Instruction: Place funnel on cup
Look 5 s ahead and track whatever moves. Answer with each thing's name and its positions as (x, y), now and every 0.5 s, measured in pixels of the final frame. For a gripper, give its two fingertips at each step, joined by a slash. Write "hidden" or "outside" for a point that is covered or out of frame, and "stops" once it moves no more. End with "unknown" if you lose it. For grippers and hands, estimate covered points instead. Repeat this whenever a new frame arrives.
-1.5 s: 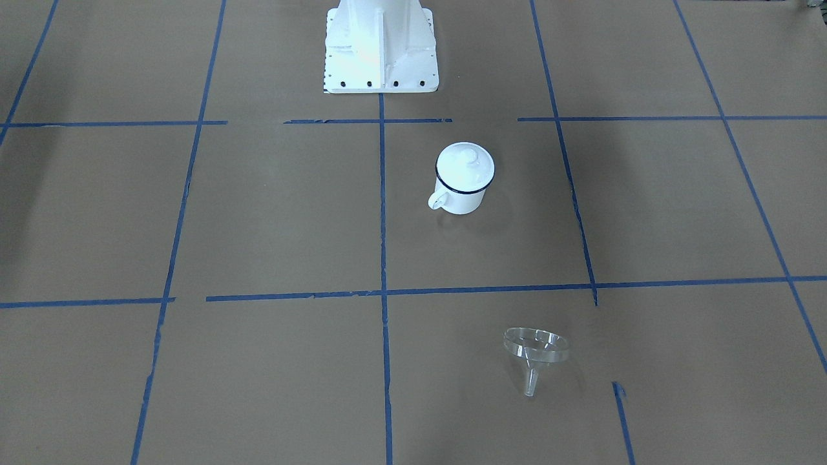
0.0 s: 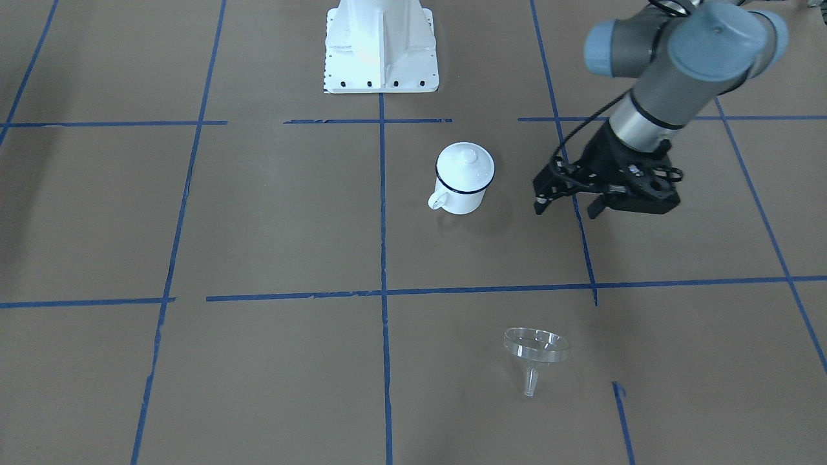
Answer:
white round lid: (465, 165) (465, 165) (465, 165) (465, 165) (465, 165) (465, 165) (465, 165) (465, 165) (476, 157) (503, 136) (529, 120)
robot's left gripper: (595, 217)/(546, 211) (510, 176)/(461, 179) (491, 164)/(445, 170) (492, 156)/(447, 161) (494, 154)/(451, 159) (490, 157)/(456, 161) (488, 157)/(455, 161) (481, 159)/(461, 162) (480, 159)/(461, 162) (484, 144)/(466, 146) (556, 105)/(535, 104)

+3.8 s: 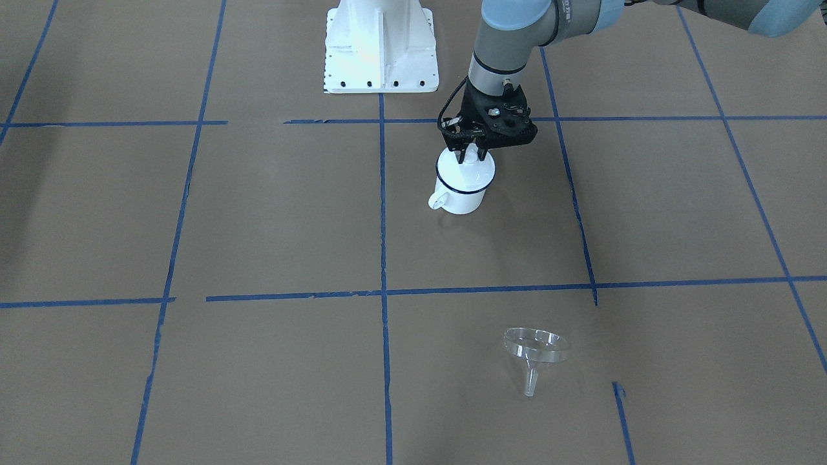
white round lid: (465, 165) (492, 145) (518, 124) (540, 139) (560, 171) (567, 195) (549, 202) stops
robot's left gripper: (481, 159)/(461, 162) (480, 156)/(462, 158) (512, 117)/(492, 117) (600, 109)/(580, 107) (594, 169)/(575, 166) (572, 200)/(555, 197) (560, 199)/(544, 196) (560, 199)/(544, 196) (563, 198)/(536, 193) (561, 202)/(518, 205) (523, 231)/(499, 244)

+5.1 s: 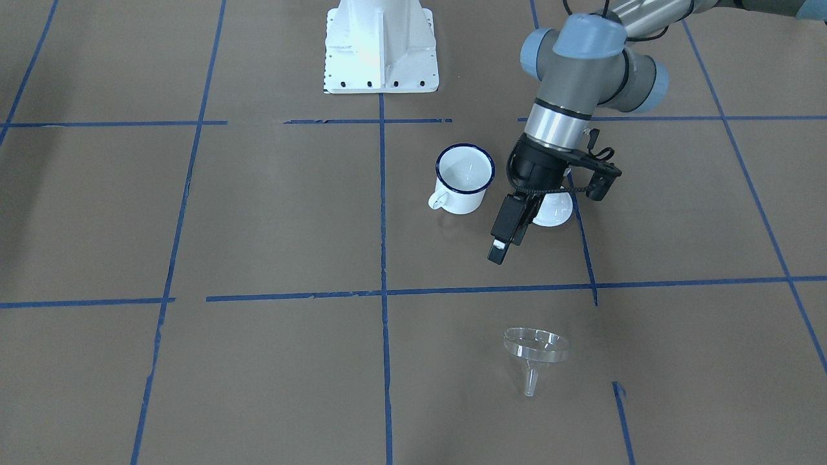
clear funnel: (535, 354) (535, 354) (535, 354) (529, 351) (519, 347) (510, 340) (498, 257) (486, 175) (478, 135) (474, 154) (465, 166)
robot's left gripper: (514, 245)/(495, 261) (513, 312)/(510, 336) (538, 337)/(541, 362) (541, 352)/(544, 366) (551, 368)/(552, 369) (515, 336)/(515, 337) (467, 221)/(466, 222) (451, 142)/(450, 143) (452, 140)/(451, 141) (447, 165)/(446, 166) (441, 175)/(440, 175)

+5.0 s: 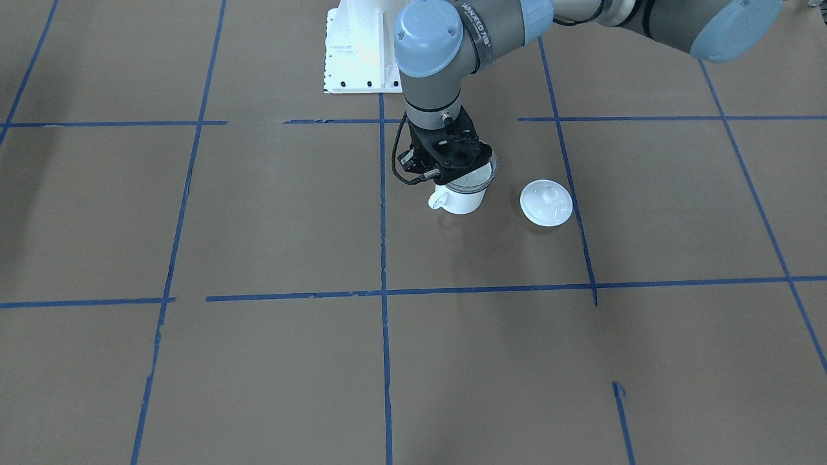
robot's left gripper: (441, 175)/(440, 176) (444, 172)/(443, 173) (445, 171)/(442, 173) (471, 148)/(439, 158) (586, 134)/(530, 132) (820, 162)/(752, 150) outside outside stops

